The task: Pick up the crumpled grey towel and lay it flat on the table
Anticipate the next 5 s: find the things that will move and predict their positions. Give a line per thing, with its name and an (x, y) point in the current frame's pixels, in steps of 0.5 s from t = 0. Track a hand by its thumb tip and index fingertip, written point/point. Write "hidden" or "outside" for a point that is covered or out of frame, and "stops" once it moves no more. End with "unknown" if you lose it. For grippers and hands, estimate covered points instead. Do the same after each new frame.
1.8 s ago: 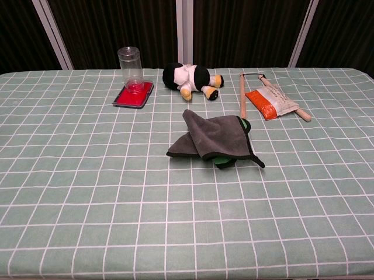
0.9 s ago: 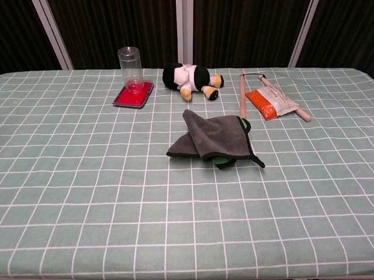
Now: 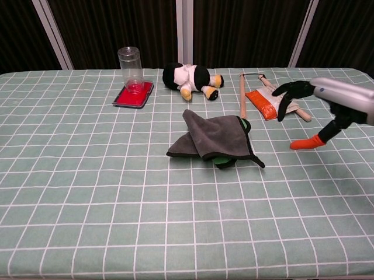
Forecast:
grey and green towel: (214, 139) (214, 139) (209, 139) (205, 138) (203, 139) (202, 139) (205, 130) (208, 109) (208, 87) (189, 90) (172, 83)
left robot hand: outside outside outside outside outside outside outside outside (41, 110)/(50, 70) (74, 109)/(81, 81) (94, 109)/(98, 88)
right robot hand: (291, 146)/(279, 120) (254, 166)/(243, 141) (242, 161)/(235, 142) (234, 152)/(231, 142) (233, 154)/(231, 149) (233, 150)/(232, 146) (233, 108)/(233, 103) (231, 48)/(230, 45) (227, 1)/(226, 0) (154, 6)/(152, 4) outside

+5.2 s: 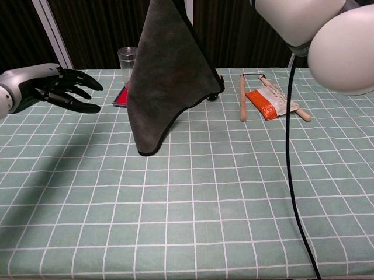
grey and green towel: (168, 75) (186, 71) (167, 78) (158, 87) (162, 82) (160, 97) (158, 98) (158, 98) (159, 98) (160, 90) (164, 76)
left robot hand: (99, 109)/(102, 89) (124, 122)/(137, 87) (145, 124)/(155, 101) (143, 112)/(154, 90) (153, 105)/(161, 88) (136, 123)/(144, 111) (132, 133)/(140, 118) (143, 138)/(143, 123) (143, 135)/(142, 127) (140, 124)/(139, 117) (123, 87)/(124, 81)
right robot hand: outside outside outside (132, 9)/(130, 7) (133, 4)/(131, 3) (146, 18)/(144, 16) (139, 20)/(138, 18) (137, 19)/(136, 17) (142, 19)/(140, 18) (161, 6)/(159, 4) outside

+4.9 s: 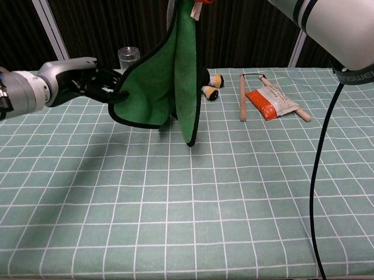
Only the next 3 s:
grey and green towel: (165, 79) (161, 63) (161, 50) (168, 109) (172, 135) (171, 156) (169, 169)
left robot hand: (128, 95)/(129, 89) (105, 52)/(106, 48) (87, 28)/(87, 23) (88, 104)/(88, 98) (96, 149)/(95, 143) (95, 181)/(108, 163) (89, 189)/(120, 142)
right robot hand: outside outside outside (206, 68)/(206, 64) (234, 111)/(234, 107) (229, 152)/(221, 139) (226, 157)/(207, 112)

